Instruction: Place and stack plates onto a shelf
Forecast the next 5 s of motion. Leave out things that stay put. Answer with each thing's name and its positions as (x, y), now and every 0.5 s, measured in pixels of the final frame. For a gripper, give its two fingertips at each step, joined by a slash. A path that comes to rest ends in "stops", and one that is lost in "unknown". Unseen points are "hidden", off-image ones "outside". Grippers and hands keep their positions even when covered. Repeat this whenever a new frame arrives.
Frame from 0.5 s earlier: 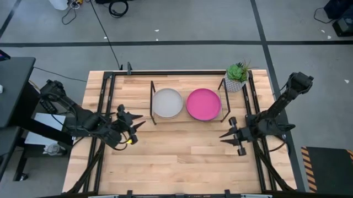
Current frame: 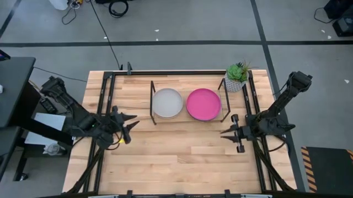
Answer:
robot's left gripper: (138, 117)/(140, 121) (134, 118)/(135, 122) (130, 114)/(132, 118) (131, 120)/(131, 125) (132, 125)/(131, 130) (139, 125)/(138, 130) (135, 140)/(132, 144) (138, 133)/(136, 137) stops
robot's right gripper: (221, 138)/(220, 135) (226, 145)/(225, 142) (229, 140)/(228, 137) (237, 136)/(235, 133) (242, 145)/(241, 143) (235, 149)/(233, 147) stops

